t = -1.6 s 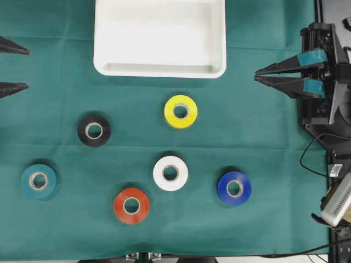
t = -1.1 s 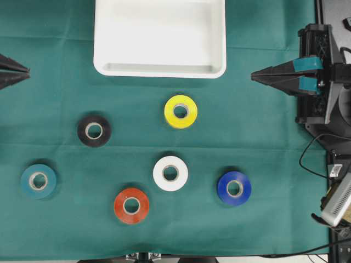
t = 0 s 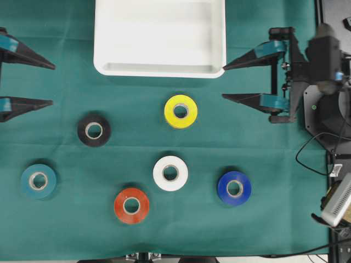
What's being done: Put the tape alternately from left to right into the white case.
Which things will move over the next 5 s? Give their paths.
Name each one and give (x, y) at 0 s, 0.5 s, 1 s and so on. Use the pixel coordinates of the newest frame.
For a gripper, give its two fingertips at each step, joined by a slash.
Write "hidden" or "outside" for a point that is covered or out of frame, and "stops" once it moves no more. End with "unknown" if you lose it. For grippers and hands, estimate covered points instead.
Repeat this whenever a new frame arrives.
yellow tape roll: (180, 112) (180, 112) (180, 112) (180, 112) (180, 112) (180, 112) (180, 112) (180, 112) (181, 111) (178, 109) (177, 95)
robot's left gripper: (55, 69)/(52, 104) (72, 77)/(70, 110) (75, 79)/(73, 112) stops
robot's right gripper: (225, 98)/(225, 65) (207, 102)/(208, 71) (201, 103)/(202, 73) (199, 117)/(200, 88) (191, 129)/(192, 101) (187, 131)/(188, 105) (183, 130)/(185, 105) (180, 132)/(182, 107) (181, 128)/(181, 112) (179, 124)/(179, 114) (174, 121)/(174, 110)

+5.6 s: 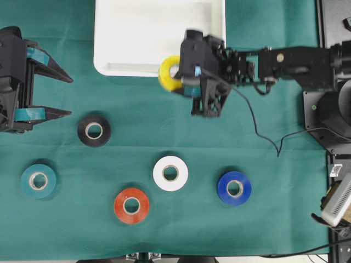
yellow tape roll: (177, 73) (188, 42) (200, 12) (196, 13) (192, 15) stops
robot's left gripper: (72, 82)/(70, 113) (72, 82)/(70, 113) (72, 82)/(70, 113) (72, 82)/(70, 113) (72, 82)/(70, 113) (72, 82)/(70, 113) (72, 82)/(70, 113) (71, 82)/(70, 113) (65, 102)/(62, 132) (52, 139)/(44, 168) (42, 144)/(37, 172)
robot's right gripper: (174, 86)/(176, 76) (186, 40)/(189, 30) (193, 24)/(198, 15) (193, 24)/(198, 14) (189, 32)/(201, 7) (177, 56)/(185, 27) (173, 97)/(175, 66) (176, 109)/(176, 78) stops

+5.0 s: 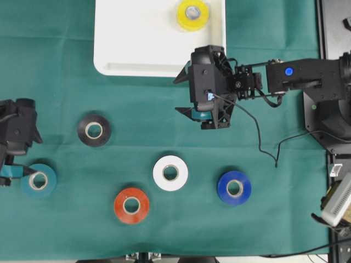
teal tape roll: (38, 181) (38, 181) (38, 181) (42, 182) (48, 187) (65, 177) (87, 134) (111, 106) (135, 78) (159, 50) (159, 48)
robot's left gripper: (42, 144)/(37, 172) (47, 154)/(42, 181) (48, 157)/(44, 180) (46, 168)/(46, 170) (54, 174)/(54, 176) (64, 173)/(64, 175) (88, 119)/(88, 121) (112, 77)/(112, 79) (142, 49)/(142, 52) (160, 35)/(160, 37) (158, 27)/(159, 48)

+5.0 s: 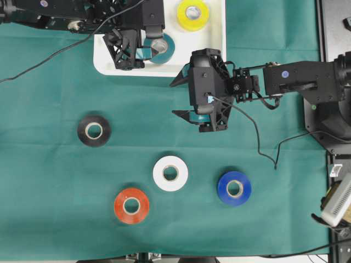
robot's left gripper: (158, 27)/(159, 48) (151, 23)/(153, 59) (136, 67)/(131, 103) (124, 94)/(115, 130) stops
robot's right gripper: (174, 113)/(174, 82) (175, 113)/(175, 83) (175, 118)/(174, 87) (175, 118)/(174, 88) (177, 134)/(174, 103) (183, 161)/(176, 130) (177, 169)/(169, 139) (168, 177)/(160, 148) (169, 177)/(161, 149) (165, 169)/(162, 158) (165, 168)/(162, 157)

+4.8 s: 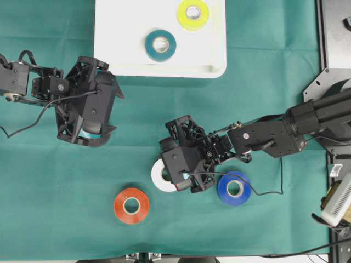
white tape roll: (168, 174) (168, 172) (172, 166) (177, 143) (182, 114) (188, 82) (193, 60) (195, 52) stops
robot's left gripper: (125, 95)/(115, 130) (125, 95)/(115, 130) (125, 96)/(115, 131) (125, 98)/(115, 133) (125, 99)/(114, 134) (125, 99)/(114, 134) (125, 99)/(114, 134) (125, 99)/(114, 134) (125, 100)/(114, 135) (122, 103)/(111, 138) (119, 105)/(110, 139)
robot's right gripper: (165, 168)/(162, 158) (165, 165)/(162, 155) (167, 164)/(164, 153) (173, 133)/(172, 121) (180, 104)/(181, 93) (188, 71)/(190, 60) (195, 46)/(198, 36) (196, 41)/(200, 31) (194, 51)/(204, 21) (196, 53)/(205, 23) (202, 93)/(207, 61)

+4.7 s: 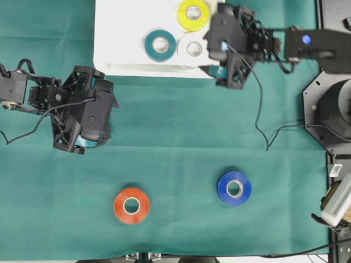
robot's left gripper: (120, 105)/(110, 139) (119, 105)/(110, 140) (118, 109)/(110, 144) (116, 127)/(108, 162) (123, 164)/(119, 200) (126, 174)/(129, 207) (127, 176)/(134, 207) (124, 176)/(131, 207) (128, 178)/(135, 208) (130, 187)/(133, 196) (131, 189)/(131, 191)
robot's right gripper: (199, 67)/(207, 36) (205, 106)/(208, 74) (206, 118)/(207, 85) (205, 119)/(206, 87) (205, 120)/(206, 87) stops

